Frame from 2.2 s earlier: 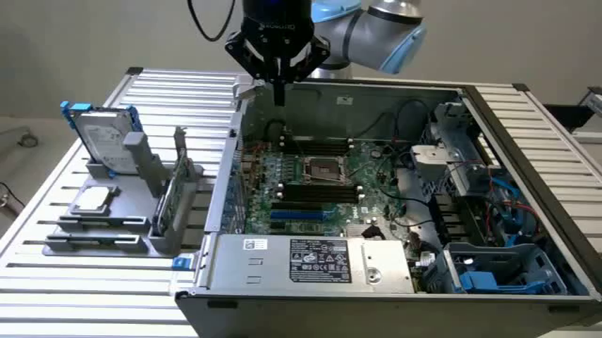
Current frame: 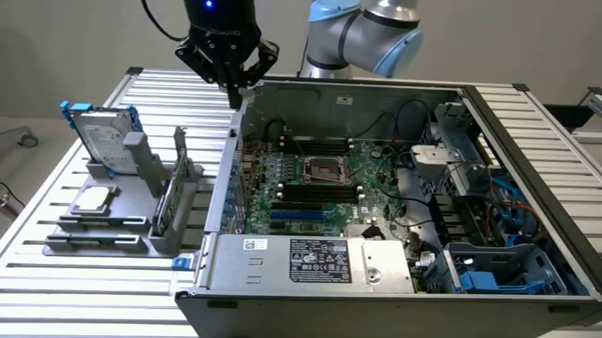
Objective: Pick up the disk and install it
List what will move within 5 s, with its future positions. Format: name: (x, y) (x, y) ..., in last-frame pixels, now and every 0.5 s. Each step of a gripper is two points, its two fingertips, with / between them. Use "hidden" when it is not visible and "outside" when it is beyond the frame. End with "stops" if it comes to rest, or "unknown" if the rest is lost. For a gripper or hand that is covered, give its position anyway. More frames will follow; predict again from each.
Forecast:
gripper: (239, 111)/(239, 111) (224, 113)/(224, 113) (210, 114)/(209, 114) (195, 113)/(195, 113) (184, 108)/(184, 108) (176, 102)/(176, 102) (163, 99)/(163, 99) (150, 96)/(149, 96) (137, 94)/(136, 94) (123, 93)/(122, 93) (108, 93)/(108, 93)

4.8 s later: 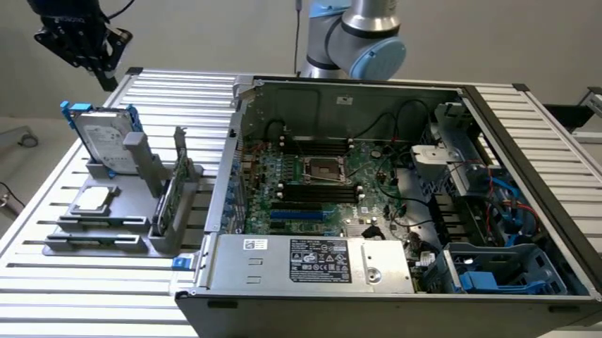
gripper: (114, 93)/(114, 93) (100, 93)/(99, 93) (87, 93)/(87, 93) (86, 93)/(86, 93) (86, 93)/(86, 93) (86, 93)/(86, 93) (84, 93)/(84, 93) stops

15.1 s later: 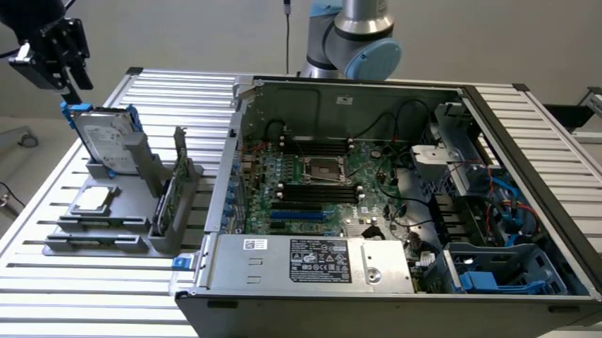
gripper: (89, 93)/(79, 108) (89, 97)/(79, 112) (89, 102)/(79, 116) (91, 107)/(81, 121) (93, 111)/(84, 125) (95, 115)/(86, 129) (96, 119)/(88, 133) stops

